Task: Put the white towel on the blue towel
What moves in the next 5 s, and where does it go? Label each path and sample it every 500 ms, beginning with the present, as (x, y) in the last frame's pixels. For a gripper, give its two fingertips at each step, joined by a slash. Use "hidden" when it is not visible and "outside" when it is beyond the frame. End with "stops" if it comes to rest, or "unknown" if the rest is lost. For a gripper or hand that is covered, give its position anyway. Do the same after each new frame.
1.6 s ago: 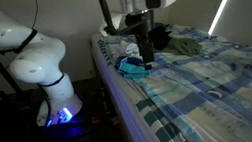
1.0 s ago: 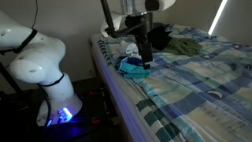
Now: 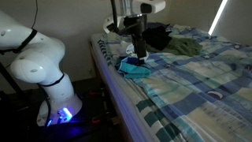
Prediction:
gripper: (142, 64)/(137, 54) (136, 64)/(133, 54) (128, 61)/(126, 52) (122, 60)/(121, 52) (113, 58)/(113, 50) (107, 56)/(107, 48) (107, 55)/(108, 47) (115, 51)/(117, 42) (120, 51)/(123, 42) (121, 55)/(127, 47) (120, 60)/(127, 52)

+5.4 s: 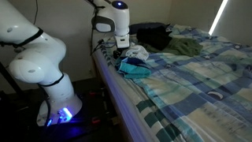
gripper: (119, 61)/(126, 53) (117, 62)/(125, 55) (119, 63)/(126, 56) (121, 65)/(126, 57) (124, 63)/(126, 60) (125, 62)/(126, 60) (123, 64)/(127, 58) (125, 61)/(126, 60) (126, 58)/(127, 58) (126, 58)/(128, 53) (126, 57)/(127, 54)

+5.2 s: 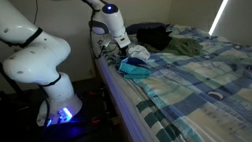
white towel: (136, 53) (136, 50) (137, 43) (140, 41) (143, 50) (143, 58) (140, 62) (137, 62) (135, 61) stops
gripper: (126, 57)/(127, 54) (128, 50)/(129, 48) (129, 42)/(130, 40) (131, 39)/(132, 37) (134, 46)/(135, 44) (131, 57)/(133, 55) (127, 62)/(129, 60) (123, 67)/(126, 64) (112, 70)/(121, 61) (105, 66)/(115, 57) (103, 60)/(113, 51)

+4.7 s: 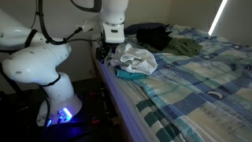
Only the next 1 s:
gripper: (103, 63)/(113, 53) (104, 59)/(113, 49) (110, 57)/(118, 47)

